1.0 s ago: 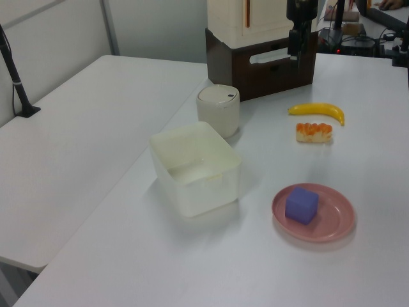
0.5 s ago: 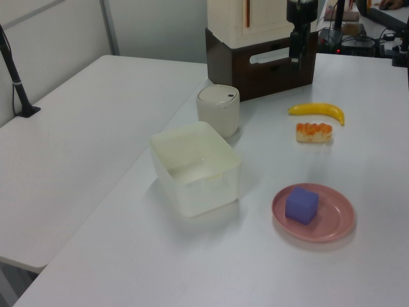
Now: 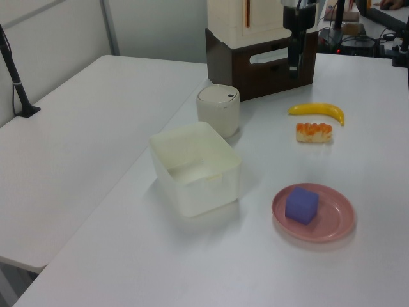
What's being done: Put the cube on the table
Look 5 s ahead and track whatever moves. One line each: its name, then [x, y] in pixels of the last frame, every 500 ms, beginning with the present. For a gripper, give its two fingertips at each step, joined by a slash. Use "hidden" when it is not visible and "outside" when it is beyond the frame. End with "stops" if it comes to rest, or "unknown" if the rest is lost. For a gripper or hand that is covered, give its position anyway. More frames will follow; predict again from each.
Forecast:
purple cube: [302, 206] [302, 206] [302, 206] [302, 206] [302, 206] [302, 206] [302, 205] [306, 203] [302, 177] [287, 143] [261, 152]
gripper: [298, 64]/[293, 77] [299, 88]/[291, 100] [295, 139]/[280, 155] [297, 171]/[283, 190] [298, 172]/[286, 194] [302, 184]/[291, 207] [301, 189]/[294, 207] [303, 191]/[298, 204] [301, 164]/[296, 177] [288, 131]/[282, 141] [282, 118]/[269, 134]

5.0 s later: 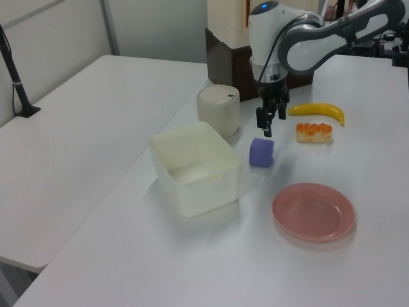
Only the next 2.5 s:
gripper: [282, 118]/[269, 134] [280, 98]/[265, 113] [299, 59]/[288, 71] [313, 43]/[306, 55] [317, 42]/[309, 53] [317, 42]/[309, 53]

